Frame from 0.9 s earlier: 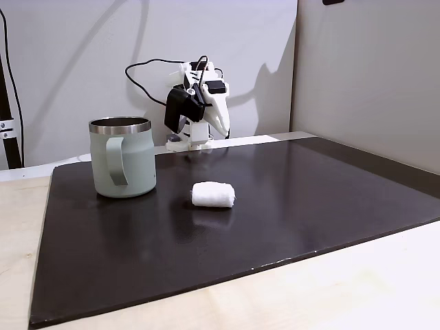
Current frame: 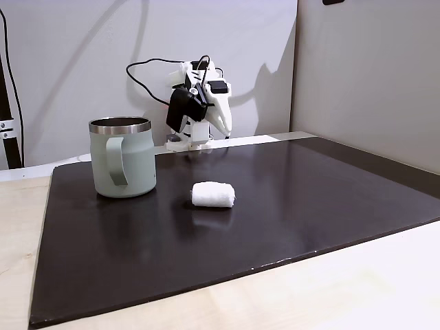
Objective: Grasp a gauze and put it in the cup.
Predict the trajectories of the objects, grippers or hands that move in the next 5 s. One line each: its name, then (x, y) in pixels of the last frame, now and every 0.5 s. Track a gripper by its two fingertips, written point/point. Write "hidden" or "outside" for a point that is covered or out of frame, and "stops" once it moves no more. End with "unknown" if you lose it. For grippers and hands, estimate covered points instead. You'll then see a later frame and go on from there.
white gauze roll: (213, 195) (213, 195) (213, 195) (213, 195) (213, 195) (213, 195) (215, 174) (217, 148) (219, 123) (185, 102) (142, 83)
white robot gripper: (230, 135)/(227, 135) (230, 121)/(228, 124) (227, 121)/(226, 123) (219, 142)/(219, 138) (213, 174)/(216, 167) (215, 191)/(217, 184) (217, 176)/(218, 170) (220, 154)/(219, 149) (222, 132)/(220, 127) (186, 111)/(189, 107) (139, 91)/(149, 88)

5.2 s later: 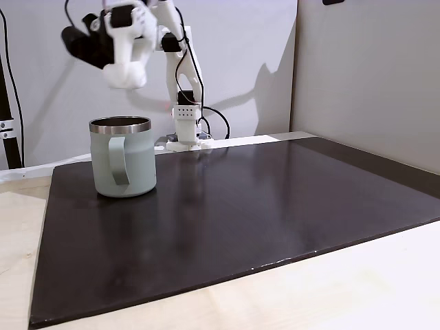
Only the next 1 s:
white gauze roll: (124, 76) (113, 91) (120, 105)
white robot gripper: (121, 82)/(133, 80) (111, 98)/(123, 95) (118, 113)/(129, 109)

